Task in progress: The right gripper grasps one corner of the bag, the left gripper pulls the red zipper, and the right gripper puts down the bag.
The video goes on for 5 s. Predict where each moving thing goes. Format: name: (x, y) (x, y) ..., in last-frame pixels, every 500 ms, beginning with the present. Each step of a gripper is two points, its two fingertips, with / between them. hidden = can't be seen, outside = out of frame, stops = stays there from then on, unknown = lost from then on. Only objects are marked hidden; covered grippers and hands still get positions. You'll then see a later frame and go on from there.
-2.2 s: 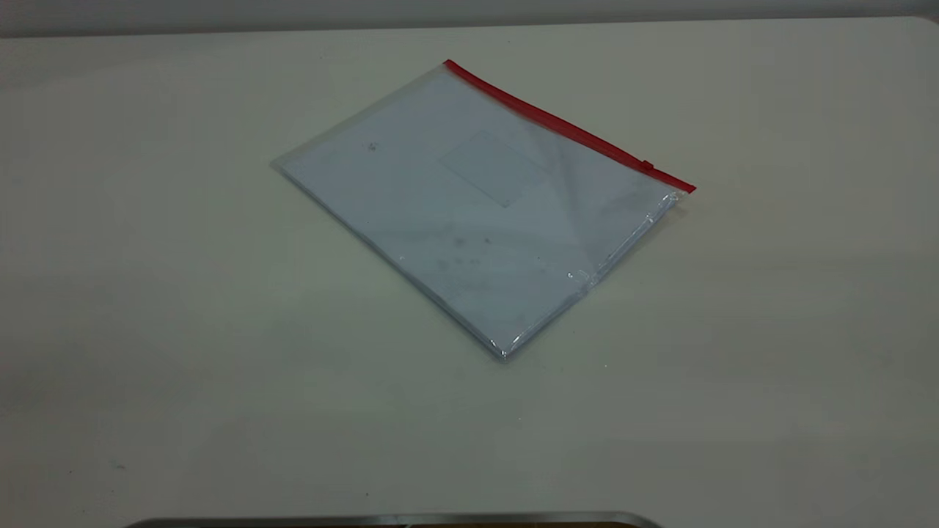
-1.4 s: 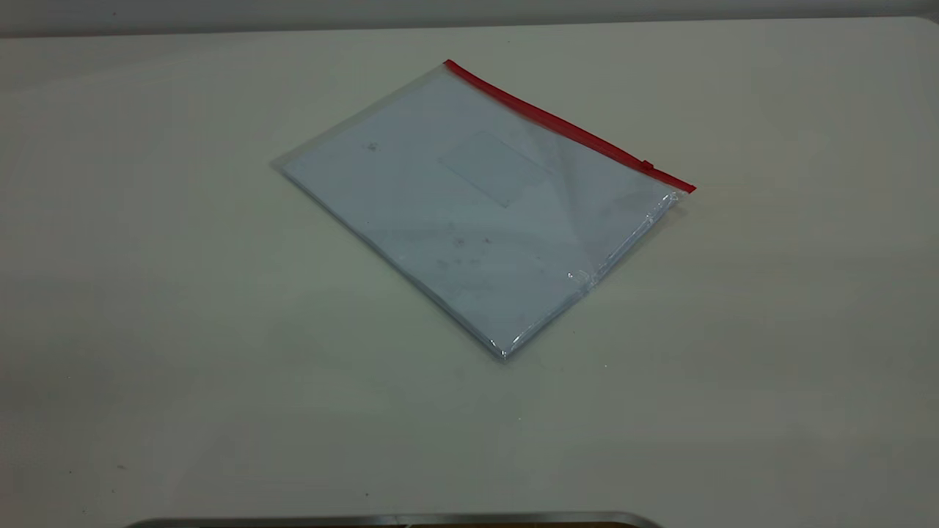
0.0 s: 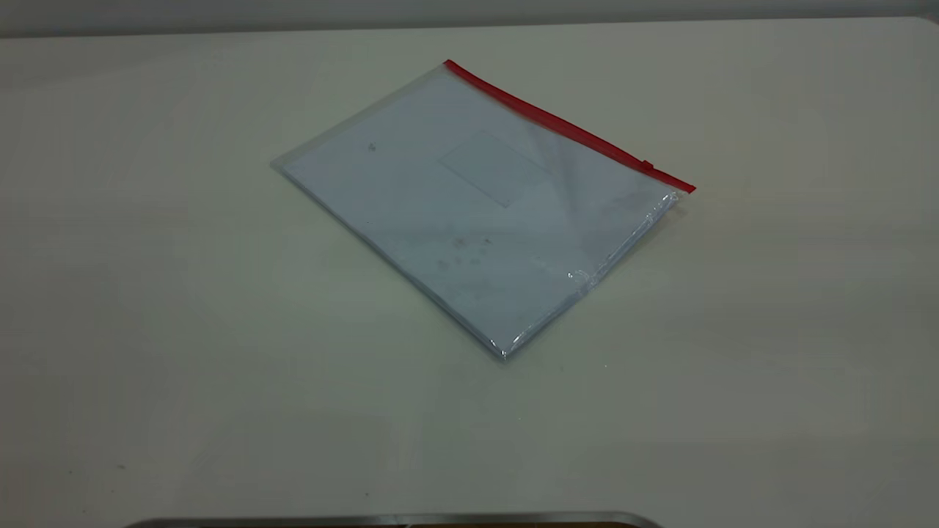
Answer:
clear document bag with red zipper: (481, 202) (481, 202) (481, 202) (481, 202) (481, 202) (481, 202) (478, 197) (471, 189) (437, 192) (404, 195) (375, 191)
robot's left gripper: outside outside outside outside outside outside outside outside/(259, 1) outside/(309, 13) (388, 10)/(391, 60) (416, 5)/(421, 54)
robot's right gripper: outside outside (936, 140)/outside (773, 214)/(830, 232) (667, 202)/(704, 221) (651, 205)/(686, 219) (626, 193)/(653, 209) (630, 169)/(632, 169) (599, 148)/(600, 148) (530, 126)/(531, 124) (478, 97)/(479, 96)

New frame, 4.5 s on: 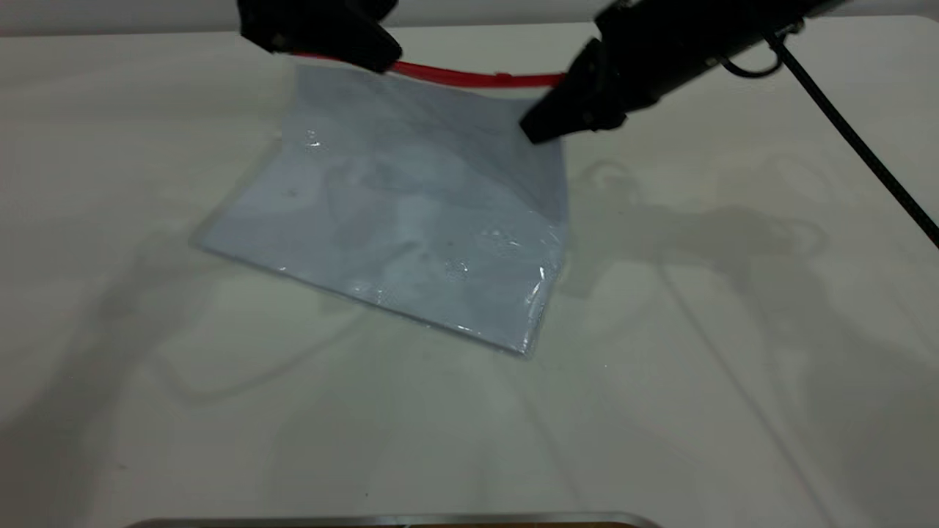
clear document bag with red zipper: (405, 195) (376, 191) (347, 188) (336, 187) (347, 186) (374, 180) (401, 182) (412, 211) (407, 223) (401, 234) (398, 242)
robot's left gripper: (386, 7)/(389, 57) (416, 5)/(421, 55) (423, 18)/(431, 57) (433, 36)/(443, 69) (441, 39)/(444, 47) (430, 33)/(430, 34) (420, 33)/(420, 33) outside/(424, 2) (483, 25)/(486, 78) (484, 70)/(485, 122) (483, 94)/(483, 133)
robot's right gripper: (533, 129)/(534, 127) (479, 97)/(480, 96) (474, 98)/(475, 96) (474, 98)/(475, 96) (475, 98)/(476, 96) (480, 91)/(481, 90) (524, 84)/(525, 82) (543, 127)/(544, 125) (533, 144)/(533, 141) (522, 149)/(523, 146) (521, 149)/(521, 147)

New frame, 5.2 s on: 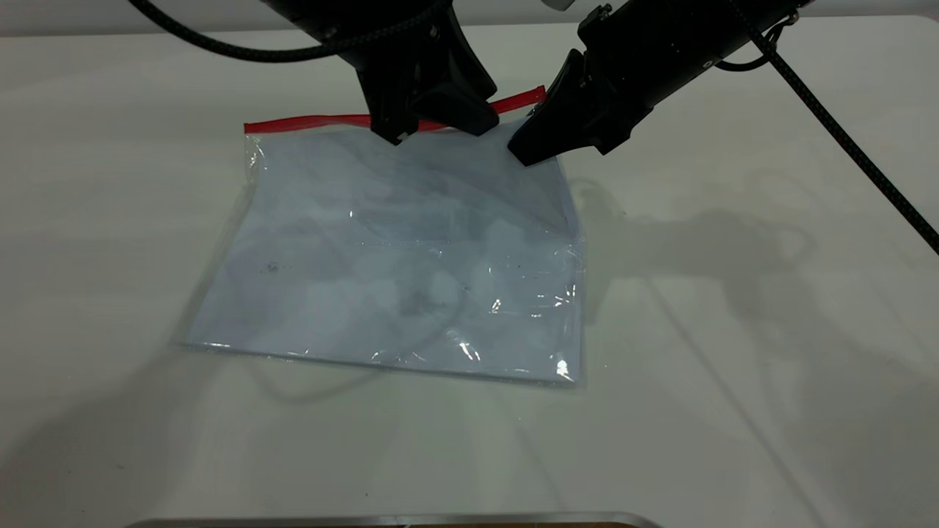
clear document bag with red zipper: (398, 242) (398, 243) (396, 241) (430, 224) (470, 211) (515, 199) (563, 161) (565, 163) (547, 188) (536, 235) (529, 248)
robot's left gripper: (487, 93)/(489, 122) (491, 99)/(491, 103) (482, 92)/(483, 96) (469, 84)/(470, 87) (450, 75)/(450, 78) (434, 70)/(435, 73) (414, 91)/(414, 92) (386, 83)/(387, 84) (387, 83)/(388, 85) (386, 81)/(388, 87) (389, 107)/(400, 132)
robot's right gripper: (520, 149)/(521, 147) (520, 149)/(521, 147) (523, 141)/(524, 139) (566, 107)/(568, 105) (620, 81)/(622, 80) (662, 67)/(664, 66) (687, 65)/(689, 64) (683, 70)/(685, 69) (668, 91)/(670, 90) (667, 132)/(667, 131) (660, 130)/(660, 130)

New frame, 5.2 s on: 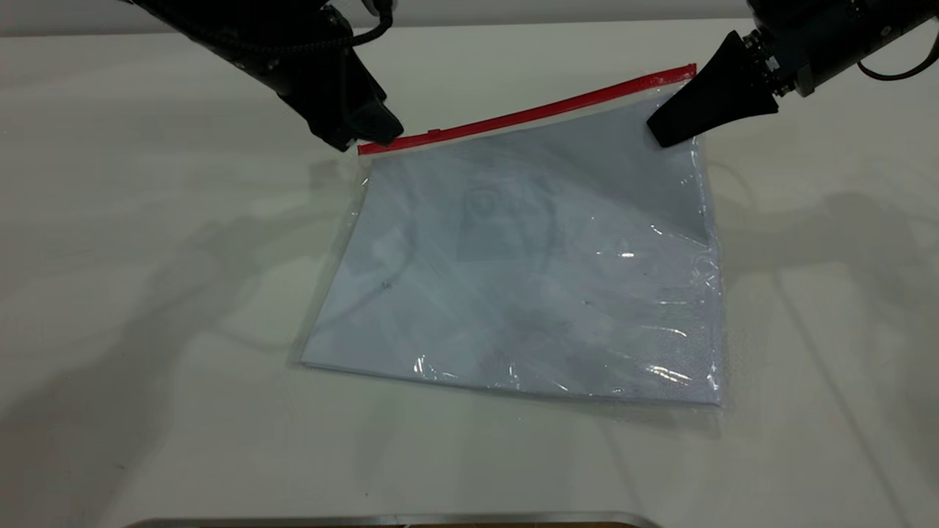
clear document bag with red zipper: (527, 249) (481, 289) (481, 289) (491, 292) (493, 295) (493, 295) (493, 295) (493, 295) (494, 295) (504, 288) (515, 279)
robot's left gripper: (377, 98)/(394, 131) (406, 114)/(414, 151) (406, 118)/(414, 155) (391, 152)/(394, 188) (363, 166)/(368, 199) (380, 176)/(385, 209) (395, 157)/(401, 191) (385, 161)/(392, 194) (387, 186)/(390, 202) (389, 190)/(390, 194) (375, 186)/(376, 189)
robot's right gripper: (661, 132)/(661, 132) (614, 167)/(614, 166) (615, 162)/(615, 161) (623, 164)/(623, 163) (625, 167)/(625, 165) (626, 167)/(626, 165) (626, 167)/(626, 165) (626, 167)/(626, 165) (626, 167)/(626, 165) (627, 166)/(627, 165) (630, 143)/(631, 142)

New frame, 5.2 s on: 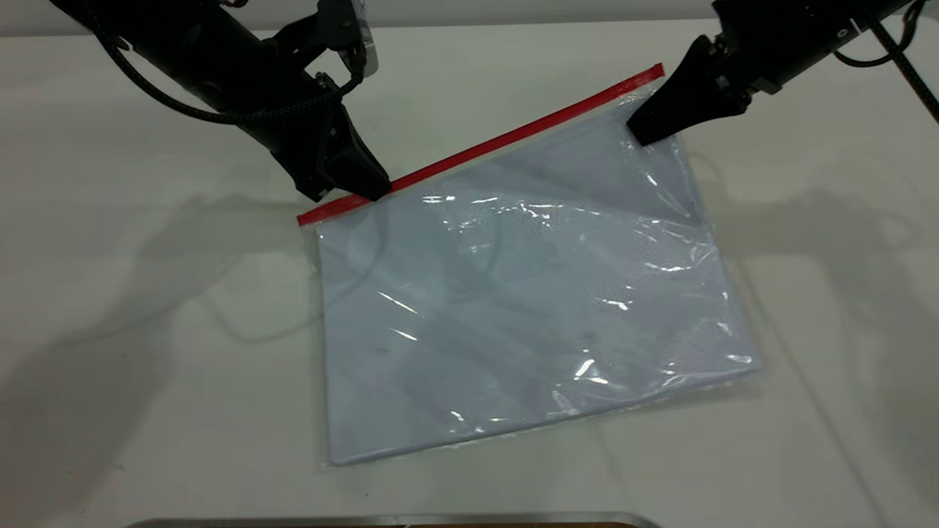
clear document bag with red zipper: (519, 276) (528, 286) (536, 295) (538, 301) stops
robot's left gripper: (370, 189)/(371, 192) (340, 213)/(341, 216) (314, 220)/(315, 226) (294, 159)/(301, 180) outside outside outside outside outside outside outside
robot's right gripper: (645, 128)/(646, 127) (662, 122)/(663, 121) (666, 122)/(669, 120) (673, 110)/(697, 97) outside outside outside outside outside outside outside

